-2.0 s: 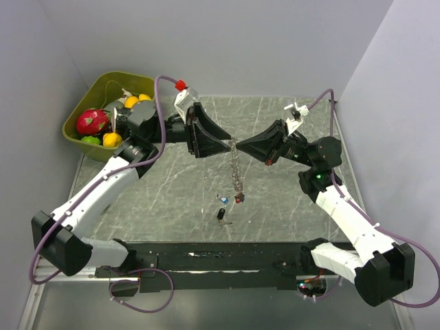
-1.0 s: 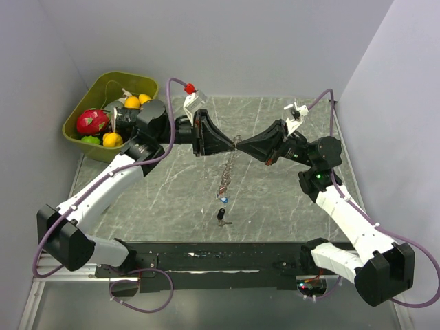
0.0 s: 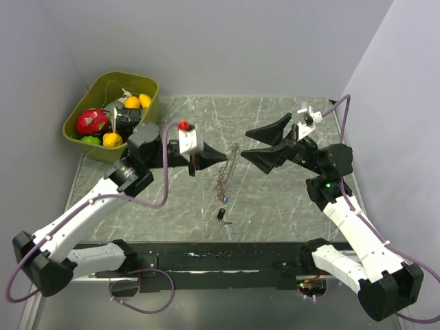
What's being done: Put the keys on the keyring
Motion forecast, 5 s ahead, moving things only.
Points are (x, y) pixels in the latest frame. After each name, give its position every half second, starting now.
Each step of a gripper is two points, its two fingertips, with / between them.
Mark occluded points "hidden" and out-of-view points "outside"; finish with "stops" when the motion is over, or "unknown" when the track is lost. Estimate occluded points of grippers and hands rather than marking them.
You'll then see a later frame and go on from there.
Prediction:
large metal keyring with small rings: (228, 170) (228, 170) (229, 174) (225, 175) (225, 181) (225, 179) (232, 175) (231, 172) (231, 175) (230, 173) (234, 166)
red-headed key: (222, 199) (227, 198) (235, 203) (228, 204) (217, 207) (216, 201) (235, 202) (235, 203) (229, 205) (225, 202) (234, 196)
robot's left gripper: (227, 157)/(227, 157) (226, 164)/(226, 164) (228, 163)/(228, 163) (227, 161)/(227, 161) (231, 166)/(231, 166) (232, 165)/(232, 165) (232, 163)/(232, 163) (233, 161)/(233, 161) (232, 157)/(232, 161) (217, 137)/(218, 149) (227, 147)/(226, 155)
robot's right gripper: (242, 150)/(246, 132) (241, 151)/(246, 133) (239, 156)/(244, 139) (238, 166)/(240, 150) (234, 166)/(235, 155) (233, 164)/(233, 158) (232, 161)/(232, 159) (233, 160)/(233, 158) (232, 159)/(232, 159) (236, 157)/(236, 157) (239, 150)/(239, 150)

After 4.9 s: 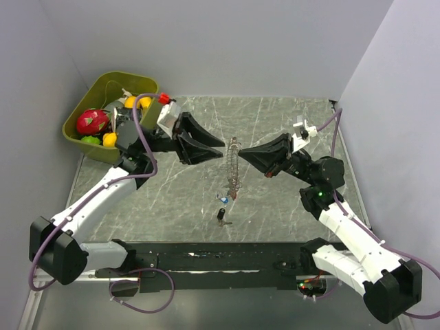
large metal keyring with small rings: (234, 166) (238, 166) (234, 167) (230, 168) (226, 168) (196, 159) (180, 153) (179, 155) (178, 154) (181, 155) (181, 159)
red-headed key: (233, 195) (241, 197) (238, 197) (235, 197) (232, 197) (201, 186) (190, 176) (190, 180) (189, 180) (191, 178) (189, 182)
black-headed key: (222, 217) (222, 217) (222, 217) (222, 217) (222, 217) (222, 217) (222, 217) (222, 217) (221, 217) (216, 213) (221, 200)
robot's left gripper: (224, 144)/(223, 153) (236, 149)/(235, 155) (238, 152)/(238, 152) (238, 153)/(238, 153) (224, 151)/(224, 151) (185, 144)/(185, 144) (176, 141)/(176, 141) (175, 140)/(175, 140) (175, 140)/(175, 140) (176, 141)/(176, 141) (176, 146)/(176, 146)
robot's right gripper: (239, 151)/(239, 151) (240, 149)/(240, 149) (240, 150)/(240, 150) (240, 156)/(243, 145) (240, 166)/(249, 147) (226, 186)/(239, 174) (214, 212)/(228, 204) (215, 218)/(223, 214) (215, 221)/(219, 218) (218, 219)/(218, 219) (222, 200)/(222, 200)

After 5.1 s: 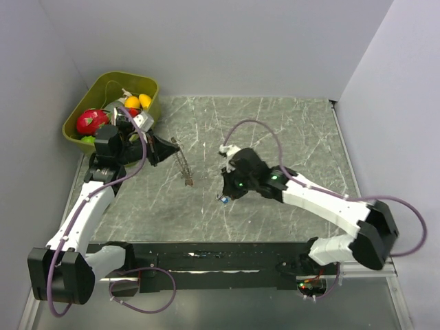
large metal keyring with small rings: (181, 160) (202, 178) (208, 181) (214, 188) (219, 193) (220, 195) stops
red-headed key: (188, 183) (214, 200) (210, 205) (212, 213) (214, 218) (218, 220) (222, 219) (225, 216) (225, 217) (223, 219) (221, 222)
black-headed key: (223, 196) (226, 192) (229, 190) (226, 189) stops
robot's left gripper: (179, 148)/(179, 148) (198, 164)/(198, 164) (206, 170)/(206, 170) (212, 177)/(212, 177) (219, 182)/(219, 182) (220, 183)/(220, 183) stops
robot's right gripper: (224, 193)/(224, 193) (228, 185)/(228, 185) (229, 184)/(229, 184) (227, 184)/(227, 184) (224, 183)/(224, 183) (224, 183)/(224, 183) (224, 181)/(224, 181) (225, 180)/(225, 180) (225, 183)/(228, 177) (229, 188)/(234, 169) (225, 187)/(226, 175)

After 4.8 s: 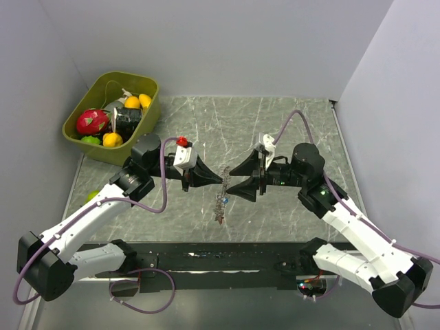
large metal keyring with small rings: (223, 192) (221, 193) (222, 190) (224, 187) (226, 190) (226, 192) (227, 190) (226, 187) (227, 188) (227, 184) (227, 183)
red-headed key: (219, 219) (223, 224) (223, 218) (221, 213) (226, 215) (227, 220) (231, 217) (226, 212) (222, 216) (224, 213) (228, 214)
black-headed key: (225, 188) (225, 188) (226, 188) (229, 185) (230, 188) (230, 188) (231, 187) (230, 184) (231, 183) (230, 180) (232, 177)
robot's left gripper: (222, 181)/(222, 181) (222, 181)/(222, 181) (222, 180)/(222, 180) (220, 174)/(218, 186) (224, 171)/(223, 180) (227, 173)/(226, 180) (228, 177)/(228, 177) (228, 178)/(228, 178) (229, 175)/(229, 175) (229, 170)/(229, 170) (230, 170)/(230, 170)
robot's right gripper: (227, 189)/(229, 173) (224, 183)/(225, 180) (225, 180)/(225, 180) (226, 176)/(226, 176) (229, 179)/(229, 179) (228, 179)/(228, 179) (229, 178)/(229, 178) (228, 175)/(232, 161) (234, 174)/(237, 163) (236, 177)/(236, 165) (231, 174)/(230, 167)

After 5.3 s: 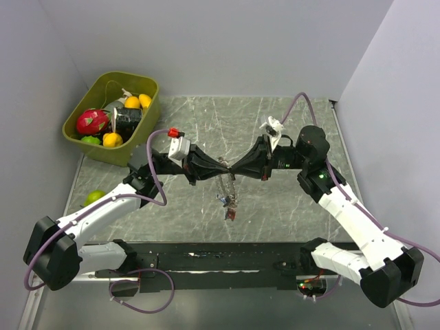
robot's left gripper: (230, 170)/(230, 170) (230, 166)/(230, 172) (231, 157)/(230, 172) (234, 166)/(233, 173) (234, 170)/(234, 171) (235, 170)/(235, 170) (232, 168)/(232, 168) stops
robot's right gripper: (229, 169)/(229, 169) (230, 167)/(230, 167) (233, 171)/(233, 171) (235, 172)/(235, 172) (235, 172)/(235, 172) (234, 176)/(236, 168) (237, 171)/(239, 165) (236, 173)/(236, 171) (236, 173)/(236, 171) (239, 180)/(241, 164) (237, 178)/(239, 165)

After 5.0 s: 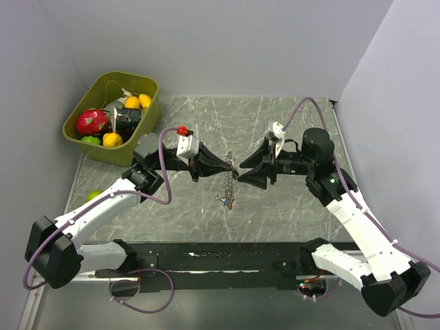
large metal keyring with small rings: (230, 178) (230, 178) (231, 178) (230, 178) (228, 179) (226, 180) (225, 181) (225, 182) (225, 182) (224, 184) (224, 187)
red-headed key: (230, 206) (230, 207) (231, 208) (228, 207) (224, 207) (225, 208) (224, 209) (224, 210) (224, 210) (223, 212) (221, 218)
robot's right gripper: (237, 178)/(239, 165) (233, 174)/(234, 169) (234, 171)/(234, 171) (232, 175)/(232, 175) (233, 182)/(238, 169) (237, 171)/(242, 161) (235, 160)/(240, 156) (233, 163)/(234, 162) stops

